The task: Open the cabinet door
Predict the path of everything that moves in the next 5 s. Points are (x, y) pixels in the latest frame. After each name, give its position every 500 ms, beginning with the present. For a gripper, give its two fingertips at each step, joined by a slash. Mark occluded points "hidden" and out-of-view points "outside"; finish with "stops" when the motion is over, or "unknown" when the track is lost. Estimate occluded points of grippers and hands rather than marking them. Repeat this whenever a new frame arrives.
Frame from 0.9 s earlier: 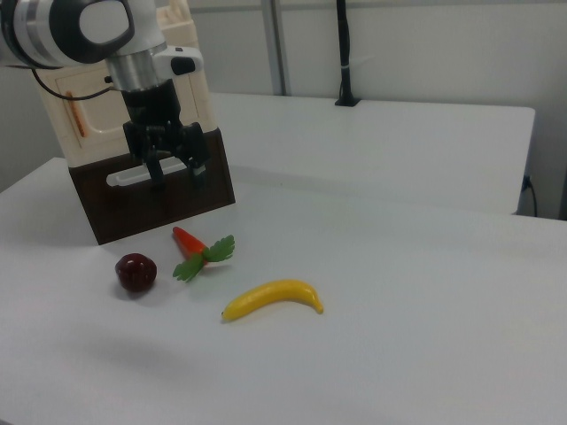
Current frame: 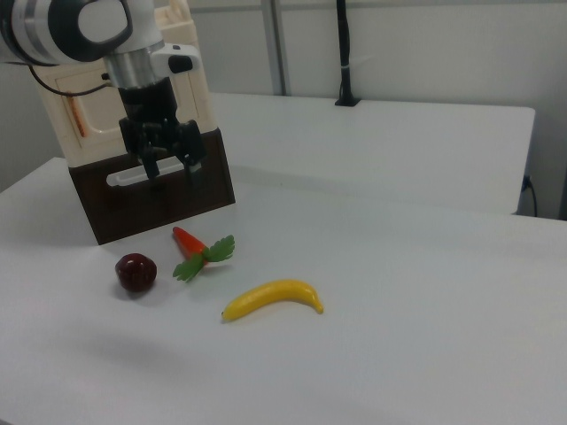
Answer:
gripper: (193, 183)/(155, 176) (155, 145)/(112, 142) (131, 120)/(87, 123) (115, 103)/(69, 111) (109, 95)/(67, 109) (96, 94)/(58, 107) (85, 99)/(63, 105) (77, 103)/(70, 105) (77, 105)/(70, 107) (80, 114)/(68, 116) (90, 110)/(49, 116)

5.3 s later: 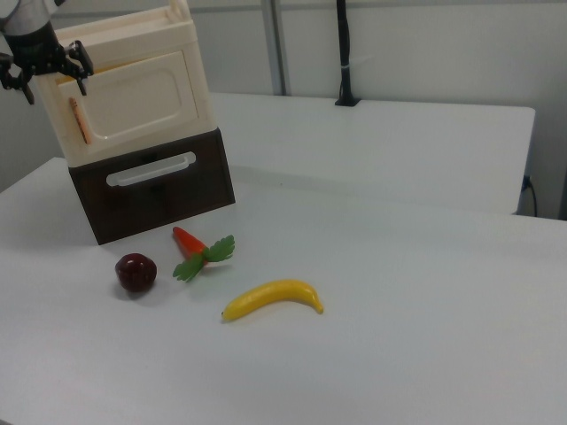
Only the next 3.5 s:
cream cabinet door with orange handle: (132, 101) (132, 102) (141, 104) (152, 107) (164, 109) (182, 109) (200, 109) (211, 109)
gripper: (83, 92)/(35, 100) (59, 68)/(12, 77) (64, 82)/(19, 90) (84, 95)/(39, 102) (109, 103)/(61, 107) (138, 119)/(88, 123) (180, 146)/(134, 145) (185, 186)/(145, 182)

